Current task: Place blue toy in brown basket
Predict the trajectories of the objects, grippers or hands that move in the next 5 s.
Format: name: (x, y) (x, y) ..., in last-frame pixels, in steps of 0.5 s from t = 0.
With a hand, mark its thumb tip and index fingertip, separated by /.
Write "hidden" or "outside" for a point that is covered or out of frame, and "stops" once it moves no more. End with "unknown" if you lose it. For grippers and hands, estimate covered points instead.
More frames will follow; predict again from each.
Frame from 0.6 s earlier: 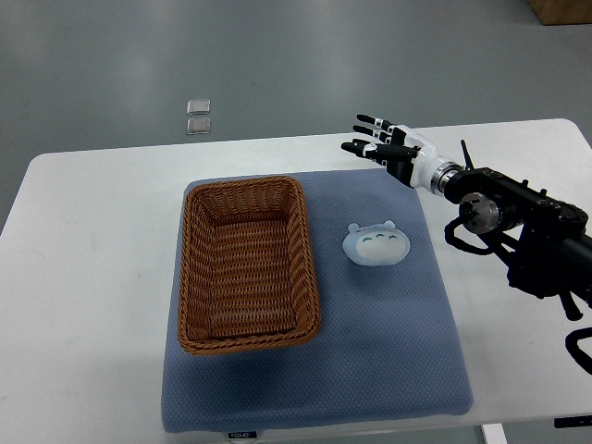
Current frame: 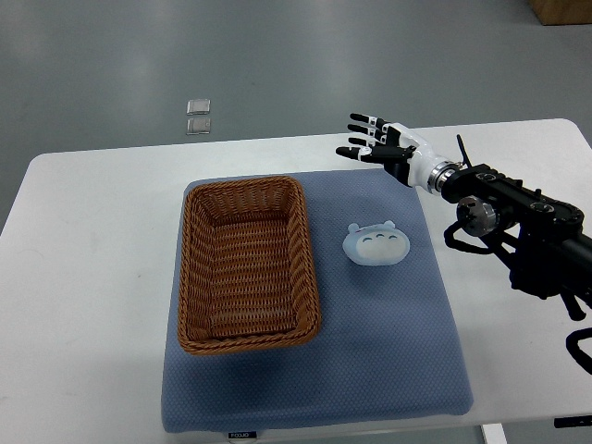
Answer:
light blue plush toy: (376, 245) (376, 245) (376, 245) (376, 244) (377, 244) (361, 225) (328, 199) (279, 207) (260, 219) (247, 233) (231, 266)
five-fingered robot hand: (337, 151)/(350, 140) (359, 199)/(348, 171) (381, 247)/(346, 201) (391, 265)/(348, 213) (386, 256)/(359, 219) (367, 229)/(350, 203) (335, 201)/(319, 177) (287, 209)/(270, 184) (269, 221)/(249, 197) (257, 239)/(234, 212) (246, 255)/(218, 223)

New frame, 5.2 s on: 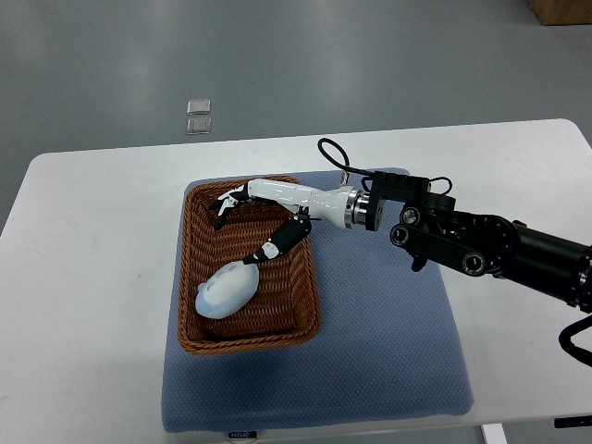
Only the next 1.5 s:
light blue plush toy: (227, 290) (234, 297) (241, 304) (245, 309)
five-fingered robot hand: (244, 261)/(216, 227) (294, 211)/(275, 184) (343, 161)/(335, 142) (373, 131)/(370, 117)

